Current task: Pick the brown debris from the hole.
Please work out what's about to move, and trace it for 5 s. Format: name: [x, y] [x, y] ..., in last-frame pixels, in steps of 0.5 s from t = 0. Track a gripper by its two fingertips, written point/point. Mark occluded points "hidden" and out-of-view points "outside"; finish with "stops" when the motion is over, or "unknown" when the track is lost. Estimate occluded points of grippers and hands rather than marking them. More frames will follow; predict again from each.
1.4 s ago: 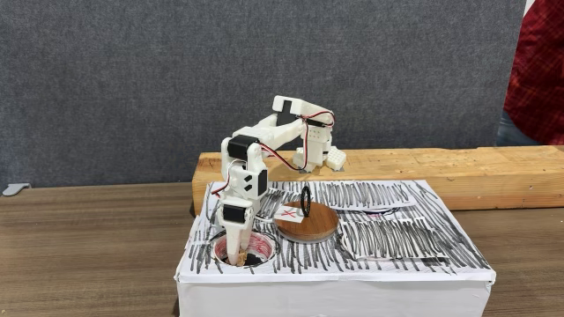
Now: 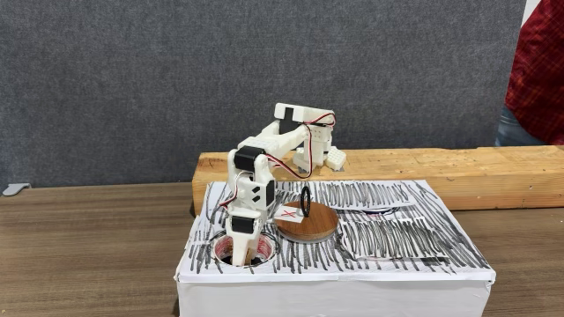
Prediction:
brown crumpled debris: [248, 255] [247, 255] [241, 253] [230, 251] [241, 257] [243, 259] [243, 259] [245, 257] [246, 256] [245, 257] [238, 252]
white robot gripper: [238, 268]/[251, 257] [240, 268]/[251, 259] [245, 265]/[251, 258] [235, 245]/[238, 241] [245, 224]/[248, 220] [249, 257]/[256, 247] [243, 265]/[254, 253] [235, 264]/[249, 251] [227, 262]/[244, 249] [233, 266]/[248, 254] [242, 262]/[247, 254]

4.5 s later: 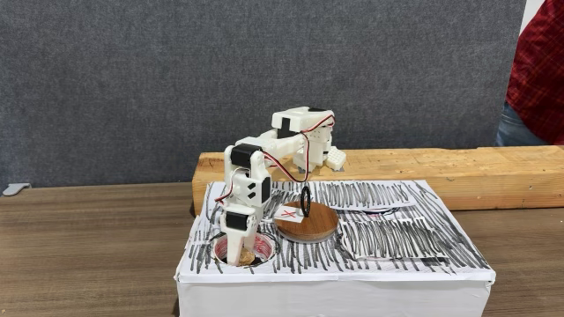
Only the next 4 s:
brown crumpled debris: [245, 257] [238, 252] [235, 243] [255, 212] [302, 216] [308, 217] [294, 233] [281, 250] [271, 263]
brown crumpled debris: hidden [248, 254] [241, 244] [266, 216] [310, 221] [316, 221] [313, 235] [311, 249] [309, 261]
white robot gripper: [233, 266]/[248, 254] [242, 262]/[247, 254] [237, 254]/[242, 246] [262, 225]/[265, 217] [313, 232]/[312, 222] [319, 232]/[317, 223] [320, 235]/[318, 223] [321, 238]/[318, 223] [322, 240]/[319, 224]

